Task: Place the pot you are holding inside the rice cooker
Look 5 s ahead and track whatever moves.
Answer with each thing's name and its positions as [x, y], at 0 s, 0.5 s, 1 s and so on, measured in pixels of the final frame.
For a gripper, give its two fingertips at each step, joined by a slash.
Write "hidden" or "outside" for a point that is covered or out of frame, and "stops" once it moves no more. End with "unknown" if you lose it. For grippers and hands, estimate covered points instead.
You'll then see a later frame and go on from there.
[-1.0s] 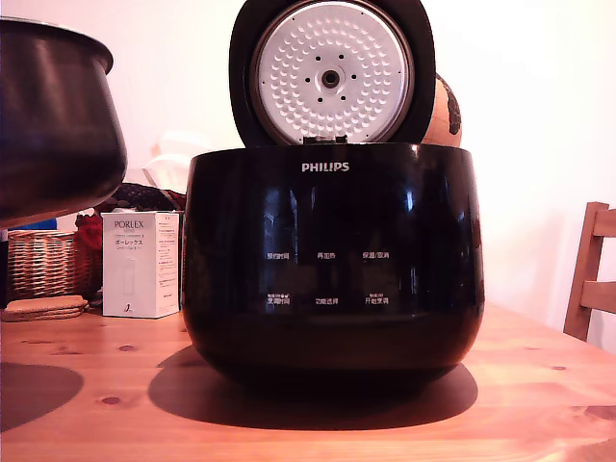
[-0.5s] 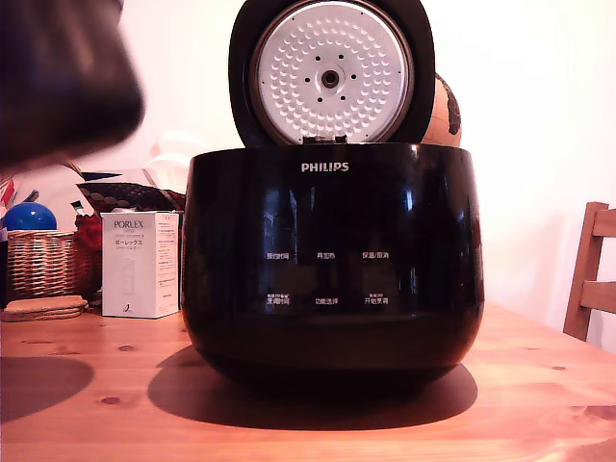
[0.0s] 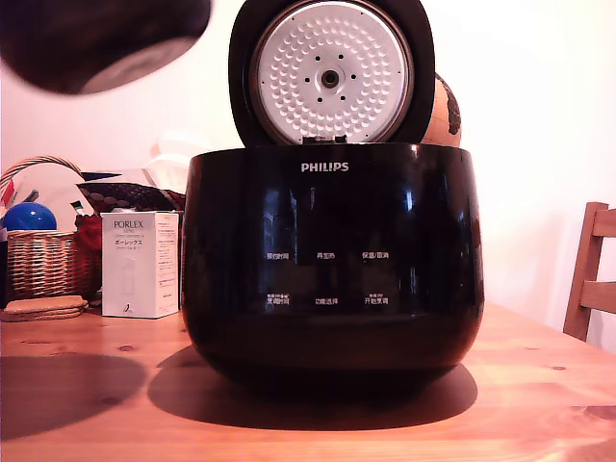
dark metal inner pot: [98, 17] [187, 46] [252, 59] [308, 77] [319, 110] [319, 125] [333, 153] [348, 152] [348, 154] [346, 151] [349, 161]
black Philips rice cooker: [332, 221] [332, 221] [332, 221] [332, 221] [332, 221] [333, 221] [338, 221] [355, 221] stops
black robot gripper: outside outside outside [302, 72]/[308, 65] [308, 111]/[314, 103] [296, 125]/[304, 118] [289, 150]/[300, 144] [301, 149]/[312, 143] [298, 151]/[309, 145] [300, 149]/[311, 143] [291, 155]/[302, 149]

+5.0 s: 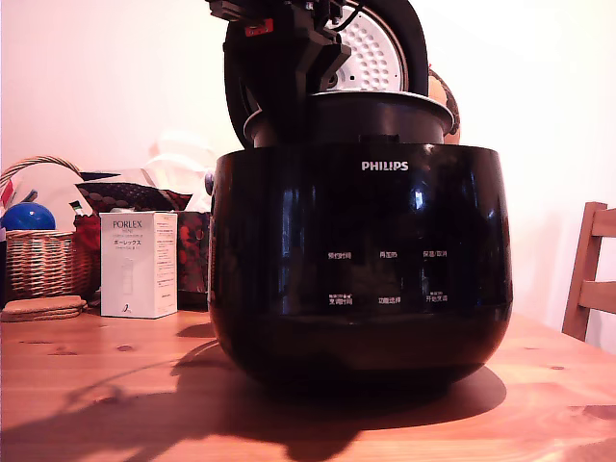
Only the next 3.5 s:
dark metal inner pot: [349, 161] [352, 185] [352, 189] [352, 193] [352, 196] stops
black robot gripper: [291, 155]/[302, 149] [285, 158]/[299, 153] [287, 156]/[298, 151] [293, 151]/[304, 146] [305, 141]/[320, 137] [318, 131]/[336, 128] outside outside

